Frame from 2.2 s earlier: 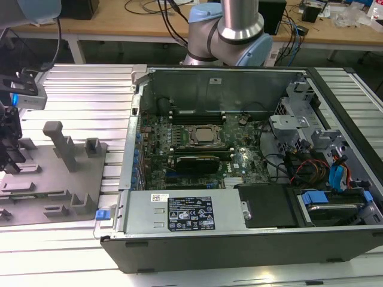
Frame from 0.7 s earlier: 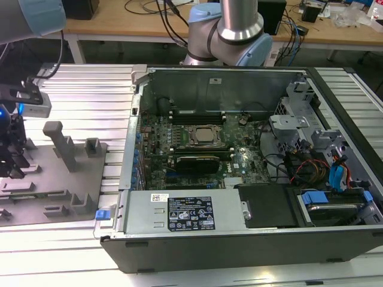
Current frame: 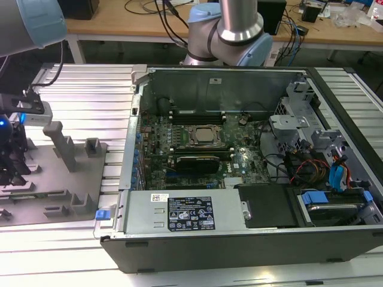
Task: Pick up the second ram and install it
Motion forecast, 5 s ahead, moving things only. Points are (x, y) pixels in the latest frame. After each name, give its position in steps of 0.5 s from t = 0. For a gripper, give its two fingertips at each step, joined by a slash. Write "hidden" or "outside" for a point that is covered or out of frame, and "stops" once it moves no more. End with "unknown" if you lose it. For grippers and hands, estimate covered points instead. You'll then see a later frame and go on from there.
gripper: (22, 175)/(18, 185) (24, 184)/(20, 194) (27, 188)/(23, 198) (29, 193)/(26, 202) (30, 193)/(26, 202) (28, 197)/(28, 198) (28, 197)/(28, 198) (28, 197)/(28, 198) (28, 197)/(28, 198) (26, 195)/(26, 196) (25, 193)/(24, 194)

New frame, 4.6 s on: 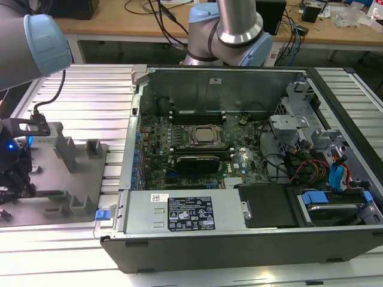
green RAM stick: (28, 195) (26, 193) (24, 191) (22, 187) (20, 185) (17, 181) (15, 178) (13, 176) (11, 174) (10, 172) (5, 168)
gripper: (26, 194)/(25, 196) (24, 193)/(24, 194) (22, 190)/(21, 191) (20, 187)/(19, 188) (17, 184)/(16, 185) (15, 182)/(14, 183) (12, 178)/(12, 180) (10, 176)/(10, 178) (8, 174)/(8, 176) (6, 172)/(6, 173) (3, 168)/(3, 170)

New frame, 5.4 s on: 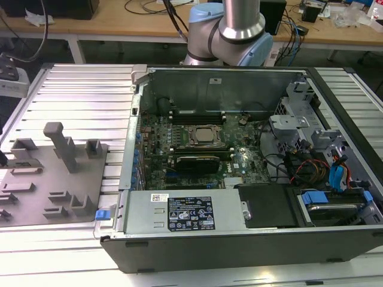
green RAM stick: (2, 164) (1, 160) (0, 156) (0, 151) (0, 146) (0, 140) (0, 131) (0, 117) (0, 101) (0, 91) (0, 91)

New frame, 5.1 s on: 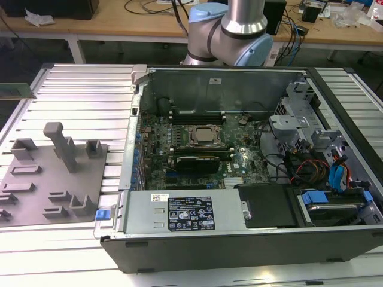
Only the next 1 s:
green RAM stick: (0, 91) (8, 91) (13, 91)
gripper: outside (10, 88)/(10, 89) (23, 88)/(23, 89)

